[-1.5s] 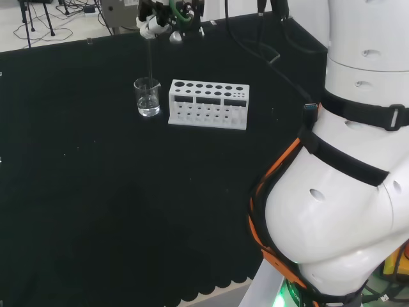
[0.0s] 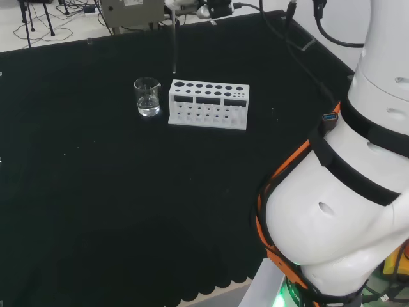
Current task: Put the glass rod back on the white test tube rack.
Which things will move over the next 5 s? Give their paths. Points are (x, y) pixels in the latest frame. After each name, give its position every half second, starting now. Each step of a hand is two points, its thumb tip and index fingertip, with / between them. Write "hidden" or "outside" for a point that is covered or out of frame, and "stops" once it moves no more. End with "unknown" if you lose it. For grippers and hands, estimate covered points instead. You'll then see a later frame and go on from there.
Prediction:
clear glass rod: (174, 35) (195, 38) (216, 40) (232, 43) (226, 48) (221, 52) (220, 51) (222, 52) (221, 56) (221, 61) (223, 67)
five-fingered robot hand: (173, 6)/(169, 1) (196, 8)/(192, 2) (218, 10)/(214, 3) (235, 13)/(231, 5) (229, 18)/(225, 10) (223, 22)/(218, 15) (223, 21)/(218, 15) (224, 24)/(219, 17) (223, 27)/(218, 20) (224, 33)/(218, 25) (226, 39)/(221, 30)

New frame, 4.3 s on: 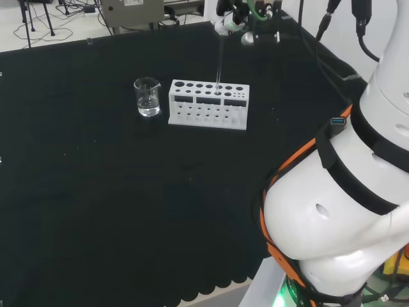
clear glass rod: (220, 58) (223, 65) (222, 70) (222, 73) (221, 73) (221, 73) (220, 74) (219, 76) (218, 77) stops
five-fingered robot hand: (222, 31)/(217, 23) (226, 37)/(221, 28) (225, 42)/(220, 33) (224, 46)/(219, 37) (224, 46)/(219, 38) (223, 47)/(218, 38) (222, 48)/(217, 39) (220, 50)/(215, 41) (220, 53)/(212, 39) (222, 55)/(210, 34) (227, 51)/(215, 28)

